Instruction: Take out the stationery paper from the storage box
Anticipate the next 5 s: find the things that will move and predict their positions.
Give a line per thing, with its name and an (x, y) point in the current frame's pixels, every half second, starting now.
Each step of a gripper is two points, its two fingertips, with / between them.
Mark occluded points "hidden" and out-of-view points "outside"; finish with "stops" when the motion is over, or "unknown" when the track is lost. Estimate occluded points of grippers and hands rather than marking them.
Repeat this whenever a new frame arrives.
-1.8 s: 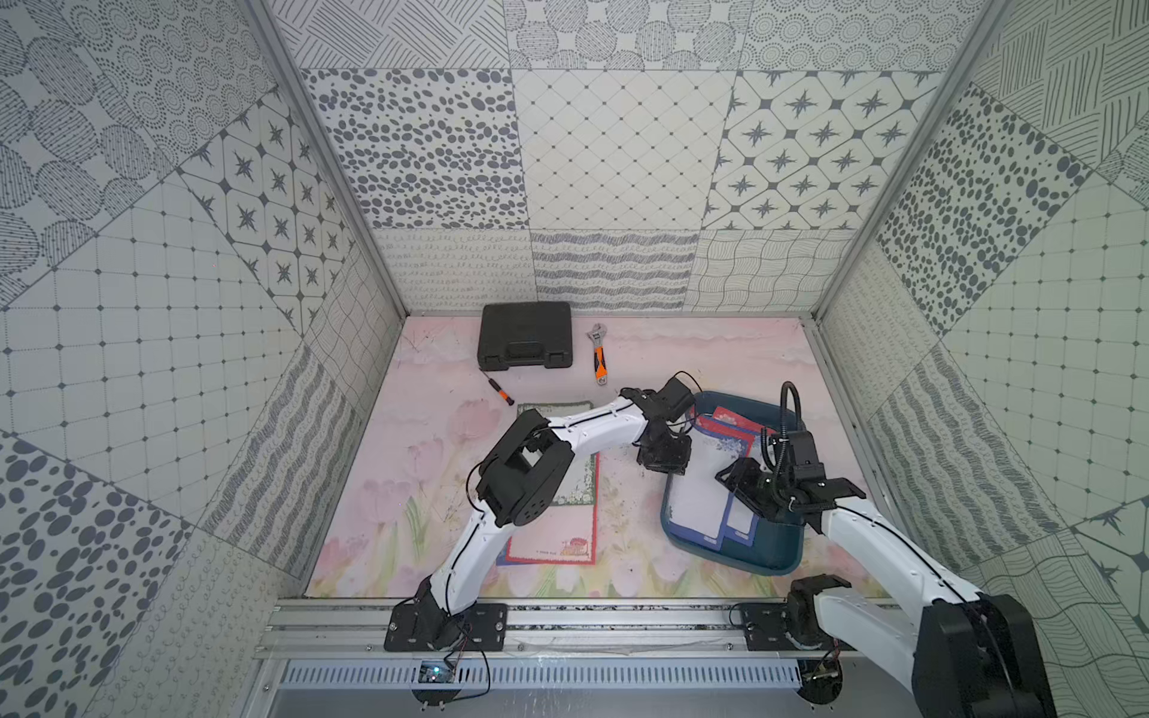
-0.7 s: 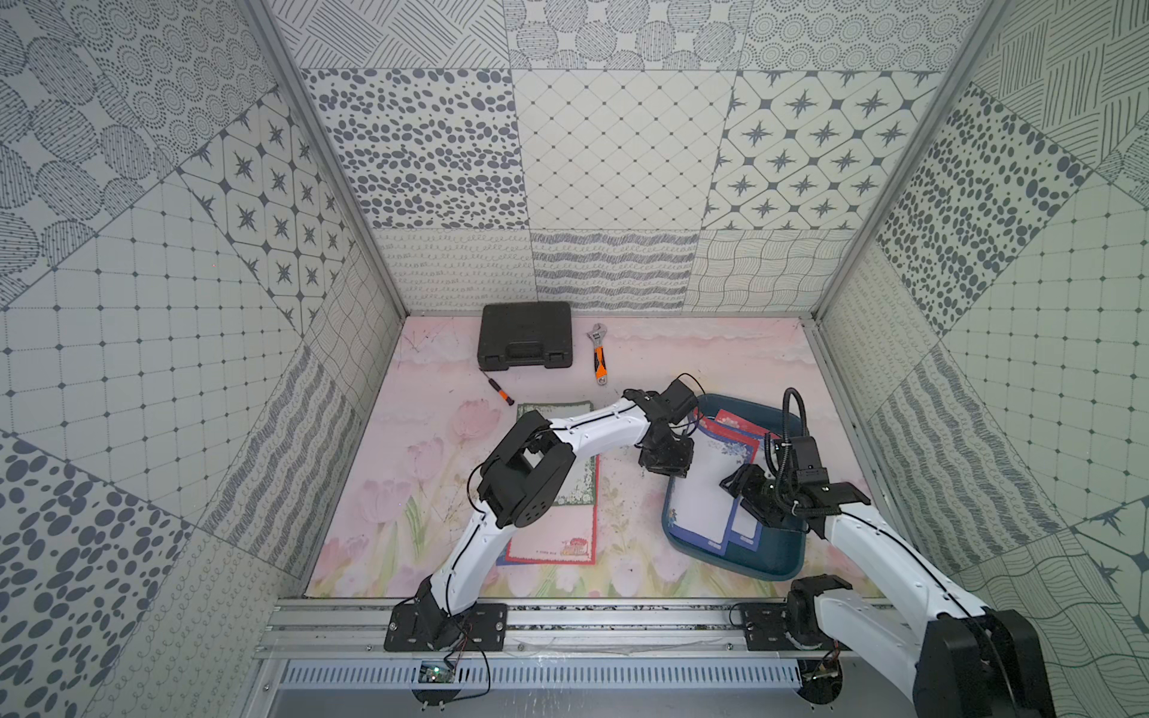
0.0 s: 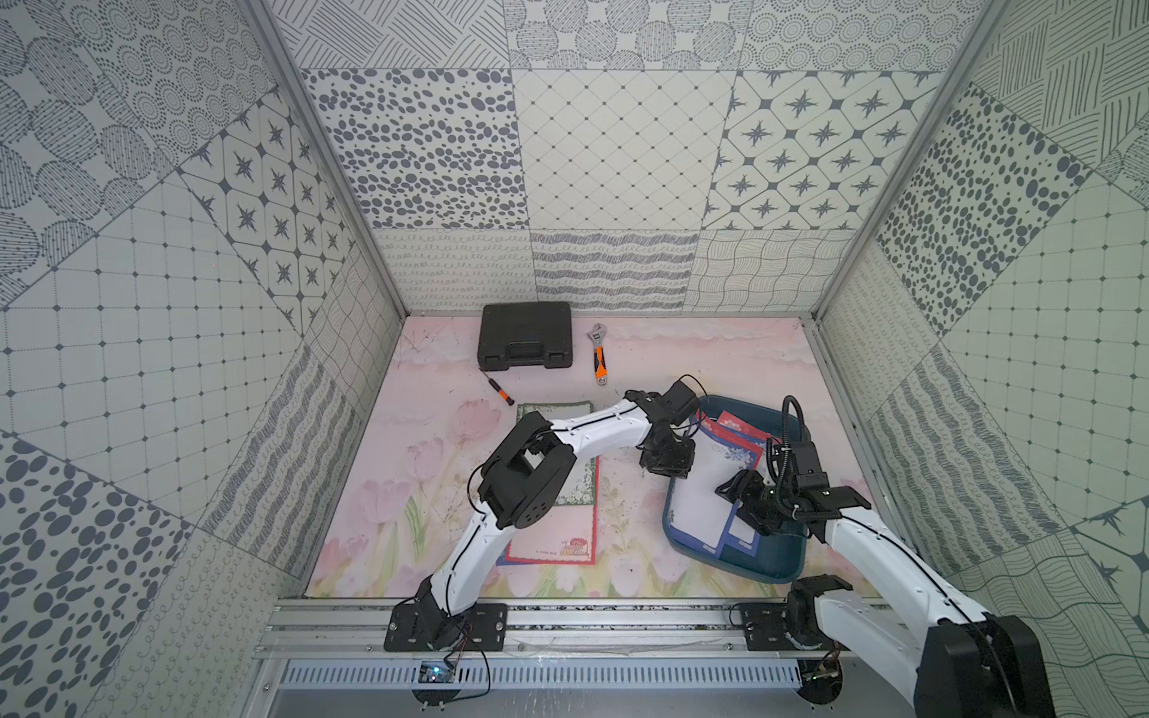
blue-bordered stationery paper: (709, 494) (711, 494) (712, 495) (713, 496) (715, 497) (716, 496) (717, 495) (719, 494) (721, 491) (725, 483) (736, 465)
robot's left gripper: (680, 477)/(688, 478) (681, 478)/(688, 478) (683, 479)/(690, 479) (684, 480)/(691, 481) (685, 481)/(691, 482) (685, 481)/(692, 482) (687, 483)/(694, 484) (687, 482)/(694, 483) (687, 479)/(699, 480) (693, 466)/(707, 467) (697, 451)/(711, 453)
robot's right gripper: (717, 490)/(736, 512) (717, 495)/(737, 518) (718, 500)/(735, 522) (717, 503)/(737, 527) (718, 506)/(738, 532) (718, 509)/(735, 531) (718, 506)/(733, 525) (718, 501)/(729, 516) (725, 507)/(728, 511) (740, 500)/(741, 501) (756, 478)/(757, 479)

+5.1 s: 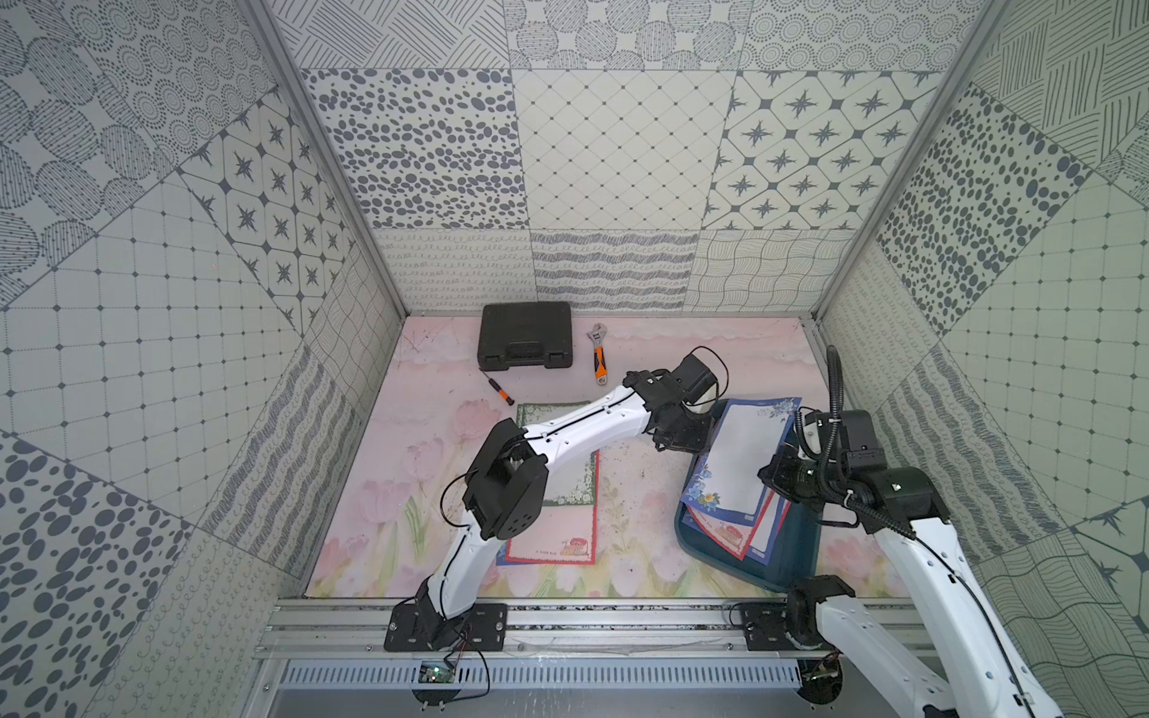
blue-bordered stationery paper: (740, 460) (753, 440) (715, 408) (693, 368) (668, 363) (665, 372) (641, 381) (631, 388) (627, 390) (596, 424) (564, 479)
robot's left gripper: (696, 448)/(710, 450) (682, 432)/(696, 435) (652, 401)/(666, 404) (609, 373)/(631, 385) (589, 369)/(618, 397) (591, 374)/(609, 398) (605, 390)/(611, 406) (602, 402)/(602, 403) (594, 396)/(595, 396) (571, 423)/(572, 423) (555, 470)/(555, 470)
robot's right gripper: (760, 473)/(761, 473) (762, 442)/(763, 443) (720, 412)/(721, 412) (708, 397)/(708, 395) (697, 407)/(697, 406) (695, 423)/(695, 421) (686, 417)/(686, 415) (673, 408)/(673, 407) (669, 410)/(669, 409) (653, 446)/(659, 436) (653, 450)/(666, 444)

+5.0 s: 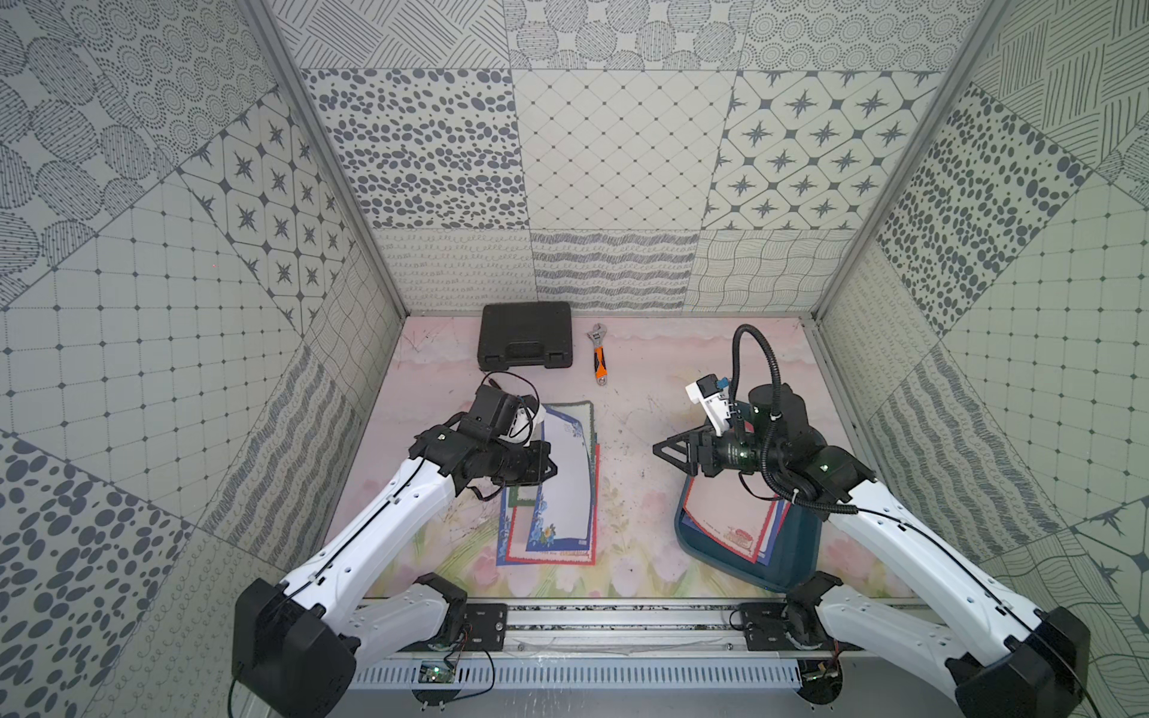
blue-bordered stationery paper: (564, 479) (567, 512) (564, 519) (557, 519) stops
robot's left gripper: (555, 470)/(555, 470) (550, 499)/(550, 498) (540, 508)/(541, 508) (529, 512)/(535, 509) (514, 511)/(532, 506) (499, 503)/(518, 499) (486, 475)/(505, 471) (508, 436)/(527, 435) (587, 420)/(604, 424) (628, 431)/(645, 433) (649, 439)/(665, 441)
robot's right gripper: (653, 450)/(666, 444) (654, 456)/(668, 449) (654, 460)/(668, 453) (654, 459)/(668, 452) (655, 457)/(670, 451) (663, 452)/(681, 447) (682, 446)/(708, 445) (716, 440)/(747, 446) (731, 460)/(763, 472) (738, 475)/(771, 491) (747, 484)/(778, 504)

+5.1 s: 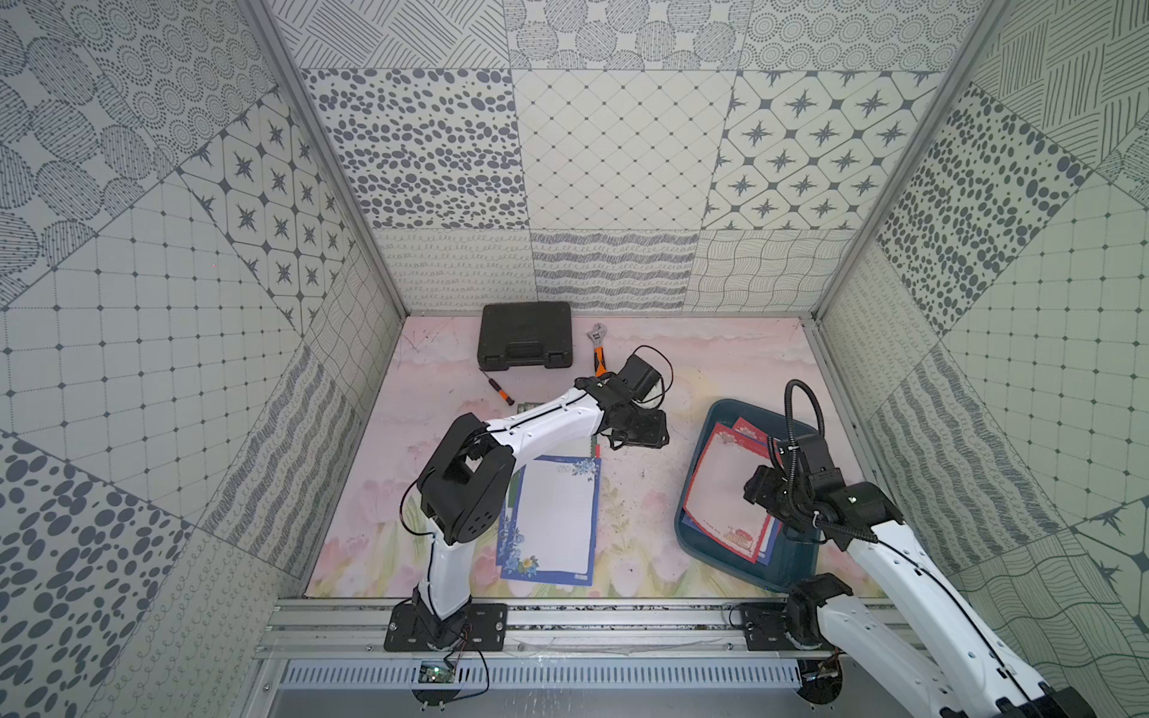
robot's left gripper: (653, 440)/(669, 442) (676, 450)/(691, 452) (682, 453)/(695, 454) (688, 456)/(699, 457) stops
robot's right gripper: (748, 485)/(779, 505) (752, 499)/(772, 516) (754, 495)/(775, 513) (756, 494)/(778, 514) (755, 498)/(777, 518) (753, 498)/(771, 516) (750, 497)/(766, 513) (745, 495)/(760, 509) (742, 486)/(753, 499) (737, 477)/(744, 489) (732, 475)/(741, 489)

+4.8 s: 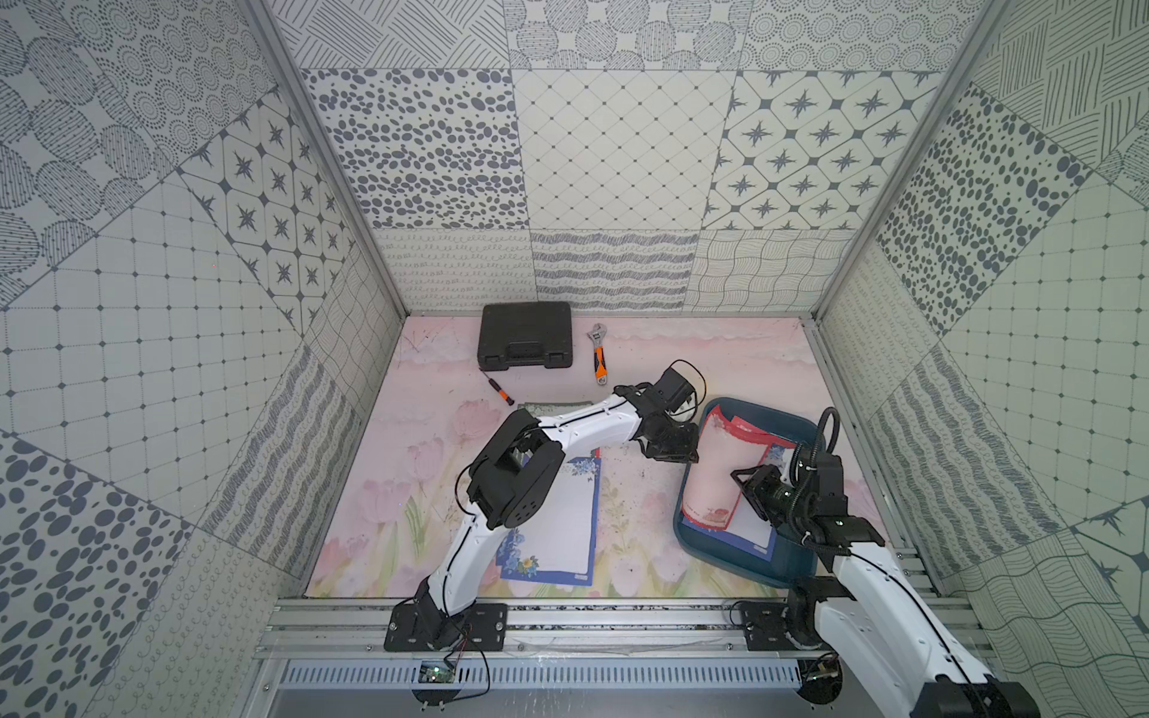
red-bordered stationery paper: (724, 472) (725, 472) (725, 471) (730, 467) (733, 448) (734, 424) (730, 398) (737, 378) (725, 377) (708, 391) (703, 392)
robot's left gripper: (694, 462)/(699, 462) (695, 463)/(699, 463) (693, 466)/(701, 466) (691, 462)/(706, 462) (694, 442)/(711, 444) (692, 412)/(707, 418) (665, 382)/(682, 396) (658, 370)/(679, 402) (644, 373)/(660, 407) (658, 384)/(663, 408) (656, 390)/(657, 394)
robot's right gripper: (733, 473)/(741, 486) (732, 478)/(739, 490) (734, 485)/(737, 490) (744, 480)/(744, 481) (751, 461)/(752, 462) (752, 416)/(753, 417) (752, 396)/(752, 396) (767, 403)/(767, 401) (759, 404)/(759, 403) (744, 415)/(744, 414) (741, 410)/(741, 409)

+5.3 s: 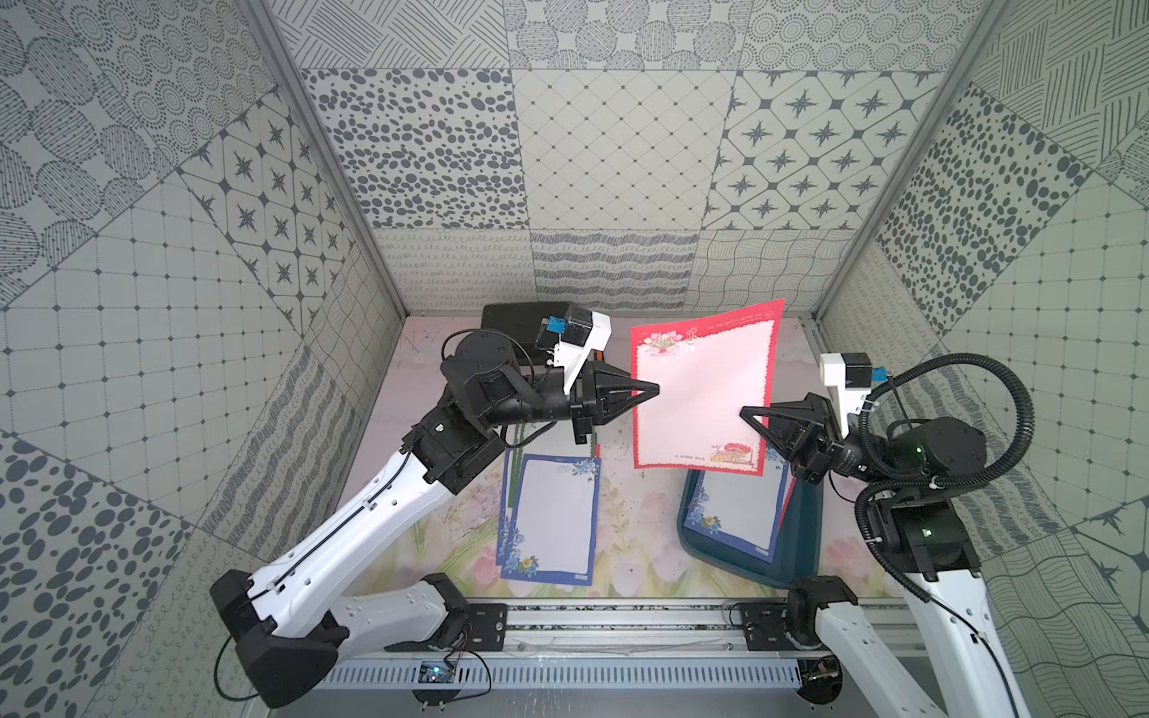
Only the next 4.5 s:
red-bordered stationery paper: (704, 390) (696, 389) (690, 385) (680, 378) (659, 391) (615, 444) (580, 470) (573, 447) (571, 433) (560, 435)
robot's left gripper: (658, 387)/(658, 387) (646, 384)/(647, 384) (643, 378)/(643, 379) (639, 374)/(640, 374) (626, 378)/(627, 378) (587, 428)/(588, 428) (566, 448)/(567, 447) (554, 424)/(554, 424) (549, 415)/(550, 415) (536, 422)/(539, 421)
robot's right gripper: (741, 409)/(741, 408) (738, 409)/(738, 408) (733, 408)/(733, 405) (725, 409)/(725, 403) (727, 407)/(734, 388) (727, 397)/(739, 380) (720, 407)/(731, 391) (716, 409)/(727, 392) (711, 412)/(723, 397) (704, 407)/(725, 411)

